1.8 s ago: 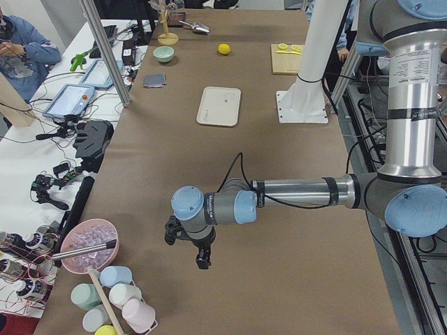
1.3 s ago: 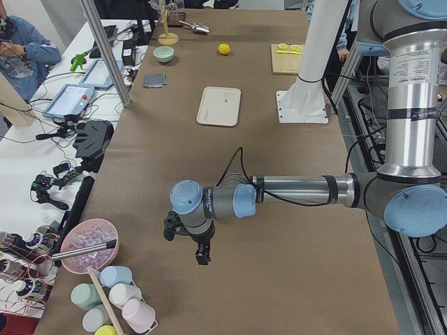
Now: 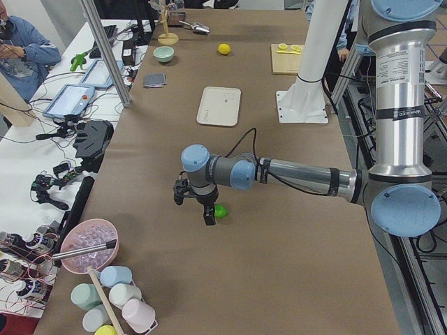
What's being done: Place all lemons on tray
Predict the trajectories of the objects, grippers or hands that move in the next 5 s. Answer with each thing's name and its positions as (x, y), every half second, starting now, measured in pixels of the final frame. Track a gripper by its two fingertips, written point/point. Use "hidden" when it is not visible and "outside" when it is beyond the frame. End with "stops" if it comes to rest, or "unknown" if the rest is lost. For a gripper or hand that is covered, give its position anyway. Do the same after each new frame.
yellow lemon: (224, 49) (224, 49) (224, 49) (224, 49) (224, 49) (224, 49) (225, 49) (225, 49) (222, 47) (218, 44) (214, 55)
green lemon: (219, 211) (219, 211) (219, 211) (219, 211) (219, 211) (218, 208) (217, 195) (215, 181) (216, 158) (219, 131) (220, 124)
left gripper: (210, 225)/(211, 221) (212, 224)/(213, 218) (213, 222)/(214, 215) (215, 221)/(216, 213) (217, 220)/(217, 211) (218, 217)/(218, 207) (216, 202)/(217, 193) (214, 187)/(215, 180) (216, 163)/(216, 156) (220, 134)/(219, 128) (222, 127)/(219, 122)
right gripper: outside outside outside (211, 31)/(217, 28) (215, 41)/(222, 36) (219, 49)/(226, 44) (220, 50)/(227, 45) (222, 52)/(228, 47) (220, 51)/(225, 45) (217, 48)/(221, 41) (214, 58)/(217, 52)

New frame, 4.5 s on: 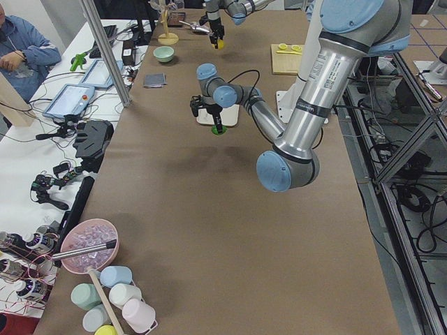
yellow lemon: (218, 44) (214, 55) (210, 66) (207, 75) hidden hidden (214, 94) stops
green lemon: (219, 130) (220, 124) (221, 117) (222, 113) (222, 114) (223, 115) hidden (223, 115) stops
left gripper: (220, 133)/(219, 128) (222, 127)/(219, 122) (224, 120)/(220, 115) (225, 116)/(221, 111) (225, 121)/(223, 116) (224, 127)/(225, 120) (217, 156)/(217, 151) (215, 186)/(215, 181) (214, 220)/(214, 216) (212, 258)/(213, 253) (213, 262)/(214, 257)
right gripper: (217, 48)/(221, 41) (214, 59)/(217, 52) (211, 69)/(213, 63) (209, 79)/(211, 73) (211, 86)/(214, 81) (214, 94)/(216, 88) (213, 89)/(215, 83) (205, 63)/(207, 58) (203, 40)/(205, 36) (205, 21)/(207, 18) outside

